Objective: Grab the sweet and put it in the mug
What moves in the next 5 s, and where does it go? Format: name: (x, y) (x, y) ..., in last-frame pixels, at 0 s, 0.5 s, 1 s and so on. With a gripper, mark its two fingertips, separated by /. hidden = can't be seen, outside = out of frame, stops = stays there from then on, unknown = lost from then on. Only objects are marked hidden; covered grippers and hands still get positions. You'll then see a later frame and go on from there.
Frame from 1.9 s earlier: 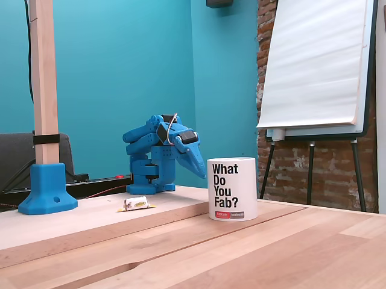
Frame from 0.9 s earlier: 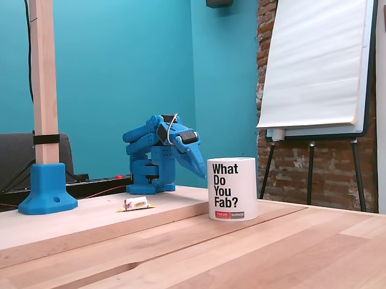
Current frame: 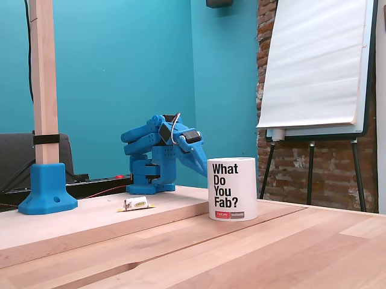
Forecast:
blue robot gripper: (208, 177)/(210, 175) (209, 139)/(210, 137) (206, 138)/(207, 135) (168, 141)/(169, 139) (140, 143)/(138, 141) (136, 154)/(135, 152) (130, 141)/(128, 138) (128, 136)/(126, 133) (134, 142)/(132, 140) (139, 149)/(139, 147) (142, 152)/(141, 150)

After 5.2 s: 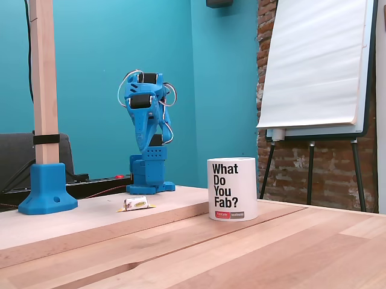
blue robot gripper: (142, 152)/(142, 150) (143, 155)/(142, 154) (142, 161)/(141, 159) (142, 169)/(141, 167) (143, 177)/(142, 176) (143, 182)/(143, 181) (138, 184)/(143, 183) (136, 184)/(142, 185) (139, 187)/(150, 188) (140, 189)/(153, 191) (141, 190)/(154, 194)

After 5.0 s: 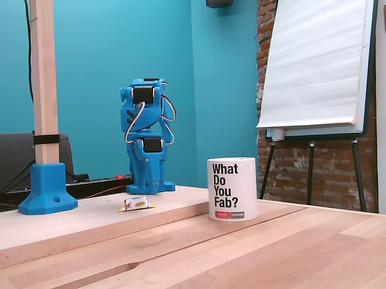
white wrapped sweet: (136, 204) (136, 204) (136, 204) (136, 204) (136, 204) (136, 204) (136, 204) (136, 204) (135, 203) (136, 195) (147, 174)
blue robot gripper: (141, 190)/(154, 194) (141, 191)/(155, 197) (142, 190)/(155, 194) (137, 194)/(149, 197) (133, 197)/(143, 200) (133, 198)/(143, 203) (132, 200)/(142, 205) (132, 202)/(141, 208) (132, 202)/(139, 208) (133, 194)/(138, 198) (143, 173)/(149, 176)

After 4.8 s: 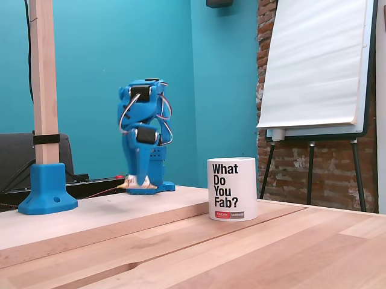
white wrapped sweet: (138, 182) (162, 163) (196, 140) (227, 132) (233, 139) hidden hidden hidden hidden hidden hidden
blue robot gripper: (133, 181)/(140, 184) (157, 162)/(163, 163) (189, 141)/(198, 139) (218, 133)/(229, 129) (224, 140)/(236, 137) (229, 146)/(241, 131) (226, 145)/(238, 129) (213, 150)/(215, 148) (202, 171)/(204, 169) (202, 180)/(204, 177) (203, 178)/(206, 176)

